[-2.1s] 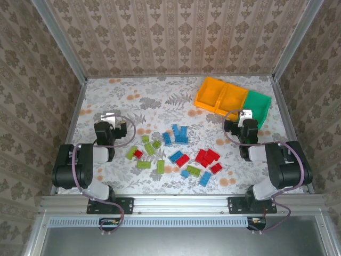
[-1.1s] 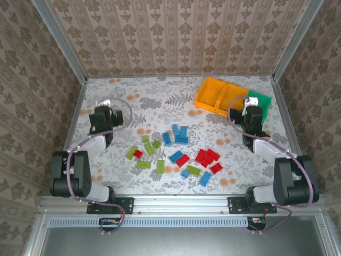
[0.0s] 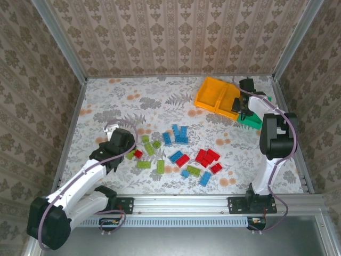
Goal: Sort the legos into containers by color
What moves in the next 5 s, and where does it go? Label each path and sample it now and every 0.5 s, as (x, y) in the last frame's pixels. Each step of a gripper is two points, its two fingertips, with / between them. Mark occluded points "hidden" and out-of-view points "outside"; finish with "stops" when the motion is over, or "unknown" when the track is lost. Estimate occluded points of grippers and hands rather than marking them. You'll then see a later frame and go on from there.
orange bin: (210, 94) (184, 103) (168, 109) stops
orange bin: (232, 102) (208, 105) (192, 108) stops
green bin: (255, 110) (231, 106) (215, 107) stops
robot's left gripper: (108, 144)/(128, 139) (108, 147)/(127, 141) (112, 153)/(130, 146) (117, 157)/(135, 149) (122, 158)/(138, 147) (123, 161)/(137, 148) (125, 162)/(137, 149) (125, 161)/(134, 151) (124, 153)/(133, 144) (140, 116)/(150, 112) (161, 107)/(171, 104)
robot's right gripper: (236, 109)/(244, 112) (217, 111)/(221, 112) (199, 113)/(209, 113) (209, 112)/(225, 114) (221, 120)/(236, 124) (225, 124)/(240, 129) (225, 125)/(240, 131) (226, 127)/(242, 133) (225, 126)/(242, 132) (207, 134)/(224, 136) (186, 141)/(204, 140)

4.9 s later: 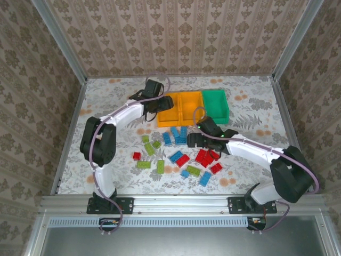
long blue brick: (181, 141) hidden hidden hidden hidden hidden (188, 114) stops
robot's left gripper: (159, 107)/(170, 104) (164, 103)/(175, 100) (161, 106)/(175, 102) (155, 110)/(169, 105) (139, 129)/(155, 125) (136, 140)/(151, 137) (136, 144)/(150, 141) (139, 142)/(149, 140) (143, 138)/(149, 137) (152, 107)/(157, 106) (160, 106)/(166, 105)
robot's right gripper: (191, 140)/(208, 140) (175, 142)/(192, 140) (175, 143)/(191, 141) (178, 142)/(189, 140) (184, 122)/(196, 121) (185, 112)/(197, 112) (183, 112)/(199, 112) (194, 125)/(211, 125) (206, 140)/(224, 142) (209, 147)/(226, 150) (207, 150)/(223, 156)

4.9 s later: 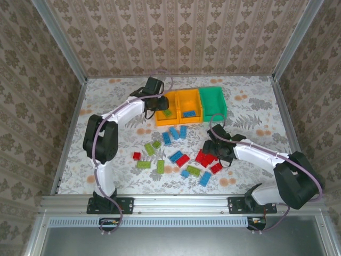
orange bin: (166, 108) (166, 108) (166, 108) (166, 108) (166, 108) (166, 108) (166, 108) (166, 108) (162, 107) (148, 108) (140, 112)
orange bin: (190, 106) (190, 106) (190, 106) (190, 106) (190, 106) (190, 106) (190, 106) (189, 105) (185, 105) (171, 107) (164, 111)
green bin: (213, 104) (213, 104) (213, 104) (213, 104) (213, 103) (213, 103) (213, 103) (213, 102) (208, 103) (194, 106) (187, 110)
small green brick: hidden (163, 116) (163, 116) (164, 117) (165, 117) (165, 117) (165, 117) (165, 117) (160, 116) (147, 118) (140, 121)
long blue brick: (189, 114) (189, 114) (189, 114) (189, 114) (189, 114) (190, 114) (190, 114) (190, 113) (185, 113) (171, 115) (164, 119)
long red brick: (213, 155) hidden hidden hidden hidden (213, 110) (213, 110) (213, 110) (209, 110) (195, 114) (188, 117)
robot's left gripper: (160, 105)/(165, 105) (159, 104)/(168, 104) (155, 107)/(170, 107) (140, 122)/(156, 121) (127, 142)/(143, 139) (128, 156)/(143, 153) (131, 158)/(142, 157) (134, 156)/(140, 155) (141, 135)/(146, 134) (158, 112)/(163, 112) (173, 107)/(178, 107)
robot's right gripper: (207, 150)/(223, 155) (206, 151)/(222, 158) (207, 151)/(218, 156) (211, 124)/(223, 129) (212, 106)/(224, 109) (208, 105)/(222, 110) (211, 102)/(226, 107) (225, 103)/(235, 106) (219, 110)/(223, 110) (204, 116)/(208, 116) (197, 118)/(200, 118)

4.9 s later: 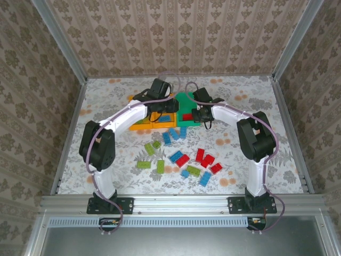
small red brick: hidden hidden (188, 113) (176, 109) (176, 109) (176, 109) hidden hidden hidden hidden hidden
robot's left gripper: (171, 107)/(176, 107) (184, 105)/(189, 105) (183, 107)/(194, 106) (165, 101)/(182, 98) (132, 116)/(148, 110) (127, 124)/(142, 116) (125, 128)/(140, 121) (127, 136)/(143, 131) (142, 139)/(157, 144) (150, 139)/(161, 145) (154, 140)/(161, 145)
robot's right gripper: (197, 118)/(200, 118) (196, 118)/(207, 118) (193, 126)/(206, 128) (174, 133)/(186, 134) (170, 137)/(180, 134) (172, 138)/(178, 136) (172, 134)/(176, 133) (159, 115)/(163, 114) (158, 108)/(164, 109) (160, 111)/(171, 112) (177, 110)/(188, 112)

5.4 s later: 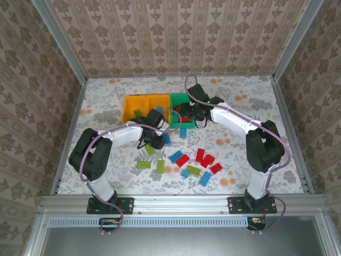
robot's left gripper: (156, 142)/(161, 145) (155, 137)/(159, 139) (142, 122)/(146, 123) (130, 112)/(135, 112) (130, 111)/(138, 111) (127, 113)/(141, 112) (125, 126)/(142, 125) (129, 135)/(147, 133) (141, 137)/(158, 136) (157, 138)/(172, 137) (163, 141)/(172, 141)
robot's right gripper: (180, 113)/(192, 115) (178, 124)/(189, 125) (176, 132)/(187, 133) (176, 137)/(187, 137) (180, 137)/(187, 137) (178, 143)/(184, 143) (166, 132)/(172, 131) (162, 117)/(167, 117) (158, 116)/(171, 117) (192, 111)/(208, 115) (205, 125)/(221, 128)

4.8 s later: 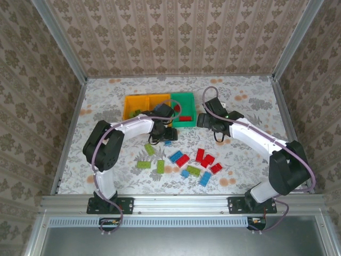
long blue brick: (167, 139) (166, 137) (162, 129) hidden hidden (155, 106) stops
long red brick: (200, 155) (200, 155) (200, 155) (199, 152) (195, 135) (192, 118) (188, 110) (185, 108) stops
robot's left gripper: (161, 140)/(173, 139) (165, 140)/(170, 140) (159, 123)/(164, 123) (154, 107)/(159, 107) (151, 106)/(163, 105) (143, 114)/(161, 113) (140, 137)/(158, 136) (139, 150)/(156, 145) (143, 153)/(156, 149) (147, 151)/(152, 150) (140, 145)/(145, 144)
robot's right gripper: (202, 121)/(219, 125) (201, 137)/(216, 140) (192, 149)/(206, 150) (192, 153)/(204, 154) (192, 148)/(199, 149) (190, 117)/(195, 118) (184, 101)/(190, 102) (179, 97)/(190, 101) (181, 100)/(195, 104) (190, 99)/(205, 103) (193, 110)/(208, 113)

